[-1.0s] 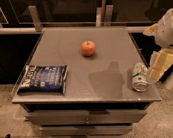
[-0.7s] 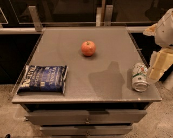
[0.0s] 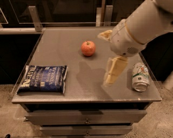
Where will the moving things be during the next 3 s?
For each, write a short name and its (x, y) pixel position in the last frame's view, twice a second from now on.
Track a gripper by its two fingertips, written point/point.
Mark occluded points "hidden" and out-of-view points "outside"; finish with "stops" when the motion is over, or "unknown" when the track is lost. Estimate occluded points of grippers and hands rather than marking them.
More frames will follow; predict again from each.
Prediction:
robot gripper: (106, 85)/(98, 36) (86, 89)/(79, 41) (71, 93)/(62, 48) (61, 97)/(54, 54) (56, 97)/(51, 57) (54, 91)/(53, 64) (54, 87)/(54, 68)

